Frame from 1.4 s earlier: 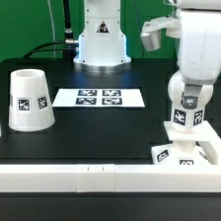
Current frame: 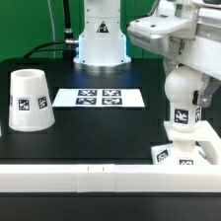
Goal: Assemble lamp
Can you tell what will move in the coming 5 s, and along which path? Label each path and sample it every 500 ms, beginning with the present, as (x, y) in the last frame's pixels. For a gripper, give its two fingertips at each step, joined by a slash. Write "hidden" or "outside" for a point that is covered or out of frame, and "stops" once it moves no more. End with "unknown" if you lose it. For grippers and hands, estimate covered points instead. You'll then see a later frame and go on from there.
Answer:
white lamp bulb: (186, 101) (187, 101) (188, 101) (189, 101) (189, 101) (192, 102) (191, 101) (189, 100) (187, 100) (183, 99) (181, 99)
white lamp base: (183, 152) (183, 152) (182, 151) (181, 151) (183, 151) (185, 151) (183, 150) (181, 149) (178, 149) (176, 149) (175, 149)
gripper: (200, 103)/(175, 90) (192, 103)/(182, 89) (185, 103)/(191, 89) (179, 101)/(199, 91) (170, 100)/(207, 92) (173, 97)/(215, 94) (174, 95)/(216, 97) (177, 94)/(215, 99) (178, 92)/(208, 100) (178, 91)/(206, 101) (183, 86)/outside

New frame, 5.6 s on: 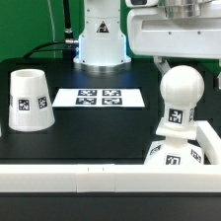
white conical lampshade: (30, 101) (30, 101) (30, 101) (30, 101) (30, 101) (30, 101) (31, 101) (32, 101) (33, 101) (37, 101) (54, 93)
gripper: (176, 83)/(217, 88) (131, 78)/(173, 78) (127, 80)/(170, 78) (75, 64)/(114, 61) (76, 65)/(116, 62) (46, 65)/(83, 61) (28, 73)/(65, 69) (30, 84)/(67, 81) (42, 83)/(58, 82) (48, 83)/(51, 82) (76, 78)/(78, 78)

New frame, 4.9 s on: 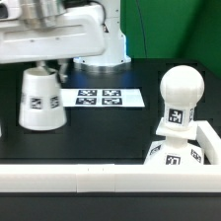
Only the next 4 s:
white conical lampshade: (42, 100) (105, 64) (117, 56) (124, 48) (155, 20) (181, 47) (181, 65) (181, 84) (181, 103)
gripper: (62, 81)/(65, 81) (116, 46)/(118, 46) (138, 29)/(141, 28) (142, 22)/(145, 22) outside (203, 16)/(207, 16) (211, 44)/(214, 44) (197, 54)/(217, 52) (169, 53)/(219, 47)

